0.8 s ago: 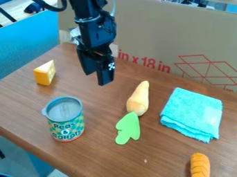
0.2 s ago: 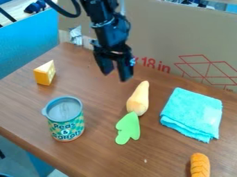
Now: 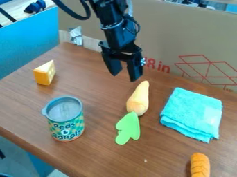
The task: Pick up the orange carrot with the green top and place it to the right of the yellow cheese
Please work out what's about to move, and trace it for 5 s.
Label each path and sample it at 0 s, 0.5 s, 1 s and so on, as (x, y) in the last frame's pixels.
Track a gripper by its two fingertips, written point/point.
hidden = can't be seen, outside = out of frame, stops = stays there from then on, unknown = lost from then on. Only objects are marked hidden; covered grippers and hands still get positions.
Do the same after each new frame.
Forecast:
orange plush carrot with green top: (133, 112) (133, 112) (127, 108) (125, 107) (110, 94) (93, 77) (79, 71) (76, 76) (77, 78) stops
black robot gripper: (115, 75)/(133, 81) (125, 89)/(146, 96) (124, 97)/(146, 105) (128, 98)/(143, 105) (114, 87)/(127, 93) (96, 73)/(109, 79) (82, 68)/(95, 74) (79, 72)/(92, 79) (79, 67)/(93, 73) (79, 53)/(97, 58) (86, 48)/(104, 55)

